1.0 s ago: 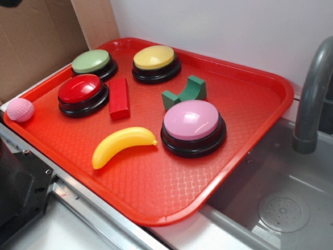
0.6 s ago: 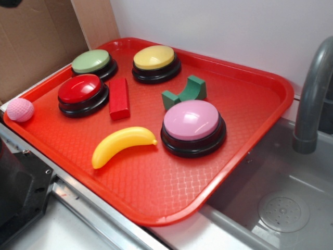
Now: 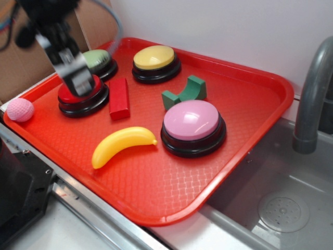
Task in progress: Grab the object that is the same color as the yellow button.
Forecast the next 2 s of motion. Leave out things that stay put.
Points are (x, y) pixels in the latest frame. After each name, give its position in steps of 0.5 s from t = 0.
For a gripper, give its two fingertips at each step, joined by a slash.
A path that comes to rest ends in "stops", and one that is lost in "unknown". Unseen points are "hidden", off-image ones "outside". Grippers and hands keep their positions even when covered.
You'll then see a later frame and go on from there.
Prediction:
yellow toy banana: (121, 143) (121, 143) (122, 145) (121, 142) (123, 119)
robot's right gripper: (69, 62)/(86, 83) (112, 115)/(131, 140) (118, 138)/(133, 162) (112, 141)/(122, 156) (112, 114)/(124, 127)

